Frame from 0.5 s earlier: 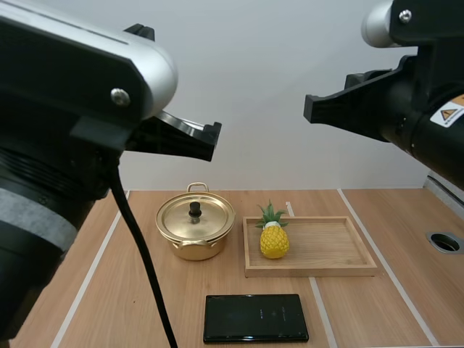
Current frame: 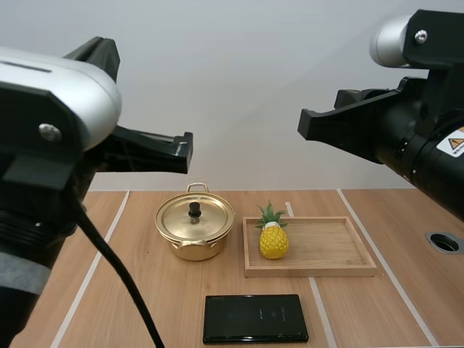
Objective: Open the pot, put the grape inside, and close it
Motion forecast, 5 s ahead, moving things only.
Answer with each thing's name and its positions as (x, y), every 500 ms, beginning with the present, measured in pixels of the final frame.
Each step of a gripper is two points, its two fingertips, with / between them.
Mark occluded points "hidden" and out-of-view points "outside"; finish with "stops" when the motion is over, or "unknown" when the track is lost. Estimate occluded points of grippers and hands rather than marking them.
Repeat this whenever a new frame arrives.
robot's left gripper: (100, 48)/(100, 48) (85, 89)/(86, 89) (99, 149)/(99, 149) (119, 174)/(120, 174) (131, 210)/(131, 210) (137, 234)/(137, 234) (139, 247)/(139, 247) stops
robot's right gripper: (343, 97)/(343, 97) (347, 136)/(347, 136) (351, 139)/(351, 139) (341, 203)/(341, 203) (332, 217)/(332, 217) (332, 249)/(332, 249) (330, 256)/(330, 256) stops

